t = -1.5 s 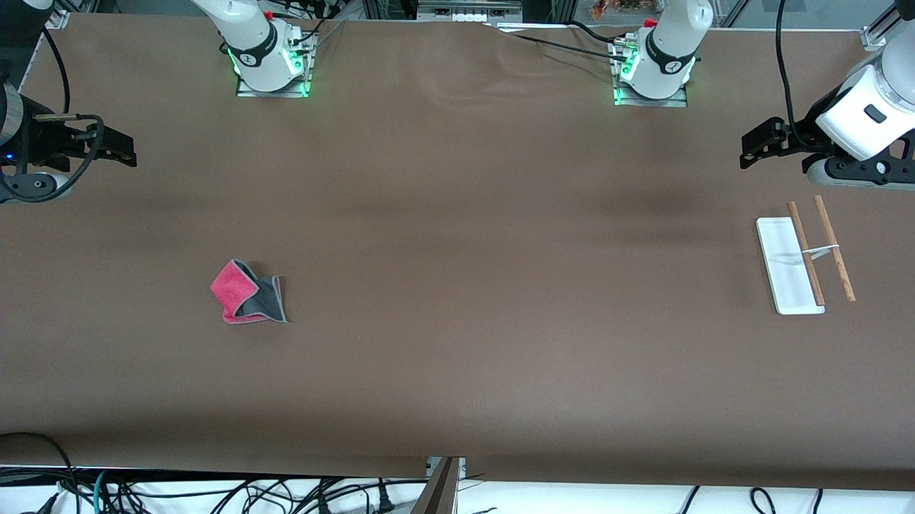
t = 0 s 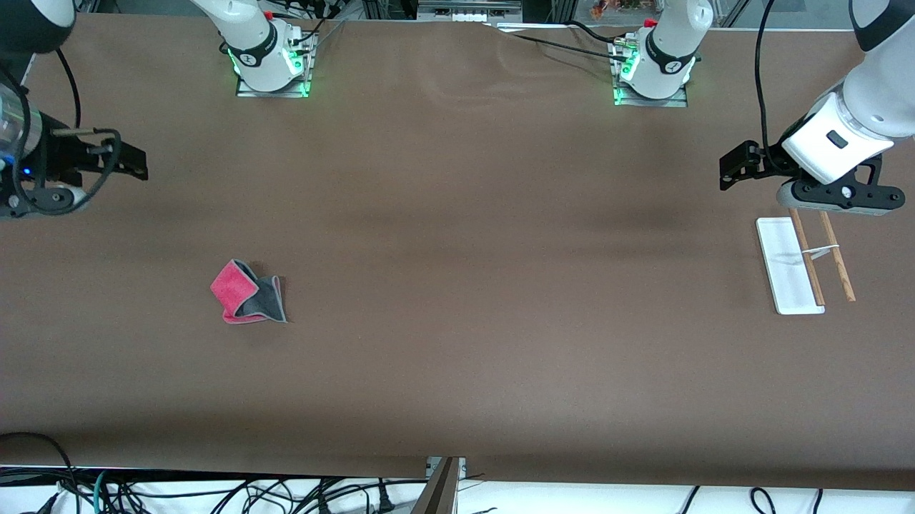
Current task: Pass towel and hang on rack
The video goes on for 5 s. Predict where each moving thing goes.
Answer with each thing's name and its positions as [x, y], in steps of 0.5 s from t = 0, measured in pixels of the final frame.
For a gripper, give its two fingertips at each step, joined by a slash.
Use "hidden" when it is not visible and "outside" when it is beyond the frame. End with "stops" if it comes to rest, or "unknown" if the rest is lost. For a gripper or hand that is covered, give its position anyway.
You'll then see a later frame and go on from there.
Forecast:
pink and grey towel: [249, 294] [249, 294] [249, 294] [249, 294] [249, 294] [249, 294] [249, 294] [290, 308] [341, 286] [379, 240] [496, 184]
robot's left gripper: [724, 183]/[780, 189] [750, 213]/[807, 215] [755, 218]/[810, 219] [746, 211]/[802, 213] [739, 206]/[796, 209] [741, 202]/[798, 205] [740, 201]/[797, 205] [740, 201]/[797, 204] [739, 201]/[797, 204] [739, 201]/[796, 204] [739, 208]/[795, 211]
robot's right gripper: [82, 179]/[142, 173] [138, 248]/[190, 240] [213, 303]/[257, 291] [239, 334]/[277, 316] [251, 339]/[284, 316] [264, 332]/[283, 318] [274, 328]/[274, 328] [285, 308]/[286, 308] [323, 247]/[324, 247] [394, 195]/[395, 194] [484, 157]/[484, 156]

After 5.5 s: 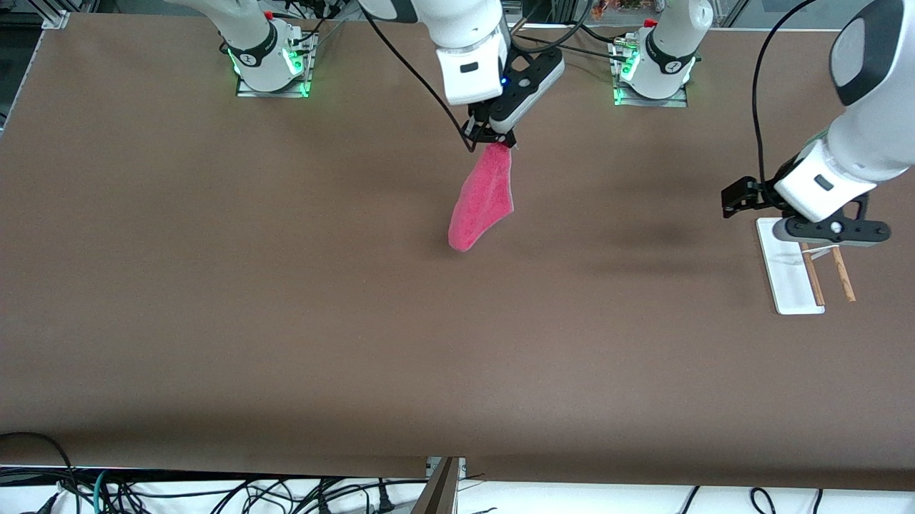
pink and grey towel: [483, 198] [522, 170] [519, 180] [517, 190] [517, 200] [527, 207] stops
robot's left gripper: [726, 211]/[780, 215] [670, 218]/[709, 220] [658, 221]/[693, 237] [642, 210]/[665, 246] [601, 202]/[615, 242] [571, 187]/[577, 228] [563, 191]/[569, 232] [549, 192]/[555, 232] [546, 192]/[552, 231] [544, 209]/[547, 223] [546, 217]/[546, 218]
robot's right gripper: [508, 145]/[508, 144] [523, 139]/[523, 139] [534, 147]/[534, 146] [538, 152]/[538, 152] [540, 158]/[541, 158] [544, 166]/[545, 165] stops

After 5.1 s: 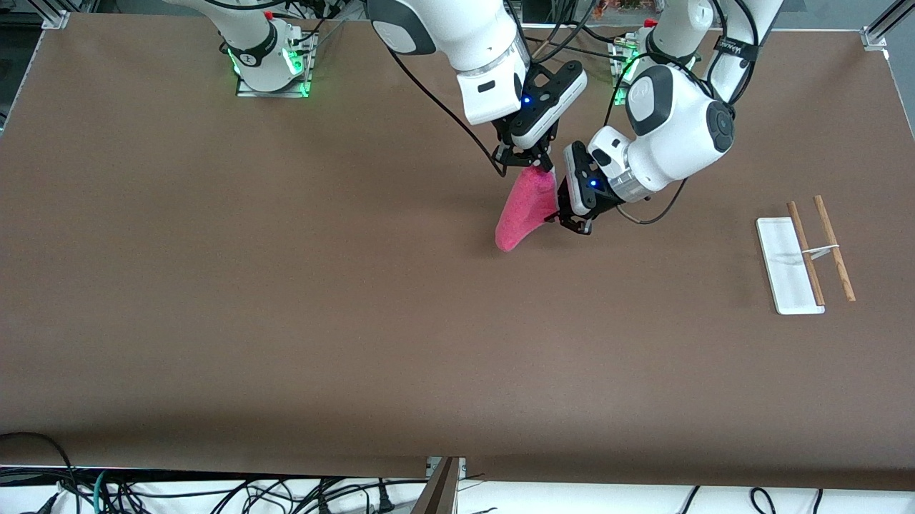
pink and grey towel: [526, 208] [558, 250] [633, 267] [701, 262] [755, 257] [799, 252] [805, 249] [811, 246] [814, 244] [808, 244] [803, 244]
robot's left gripper: [548, 219]/[549, 219] [582, 232]/[582, 233] [664, 243]/[664, 244] [748, 228]/[748, 229] [806, 235]/[807, 236] [866, 218]/[866, 219] [887, 212]/[888, 212] [899, 241]/[900, 243] [899, 260]/[911, 285] outside [887, 238]/outside
robot's right gripper: [545, 170]/[545, 169] [528, 187]/[548, 166] [442, 226]/[486, 193] [301, 286]/[354, 266] [129, 265]/[190, 261] [42, 191]/[103, 201] [41, 178]/[104, 180] [48, 179]/[111, 180] [56, 180]/[118, 180] stops

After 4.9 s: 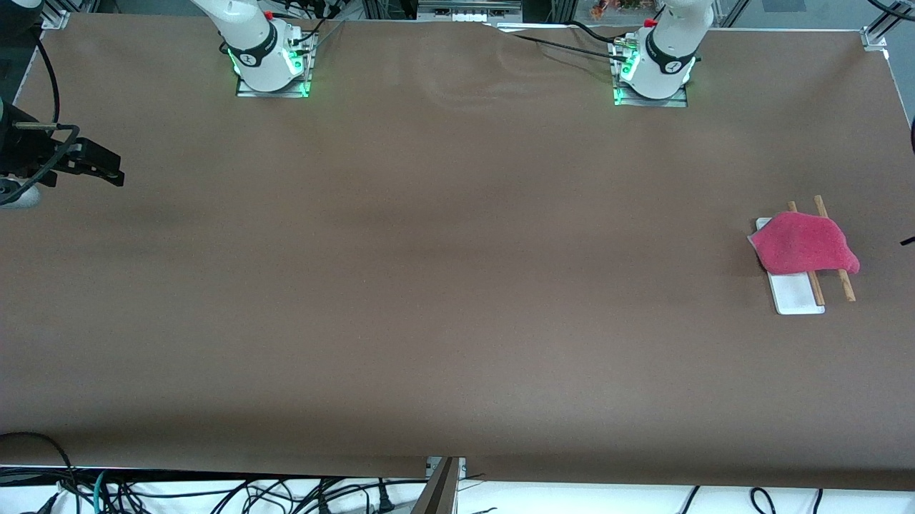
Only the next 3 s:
robot's left gripper: [904, 246]/outside [818, 191]/[864, 228] [743, 137]/[797, 143] [761, 139]/[813, 142] [754, 164]/[806, 167] [751, 163]/[804, 166] [760, 164]/[812, 166]

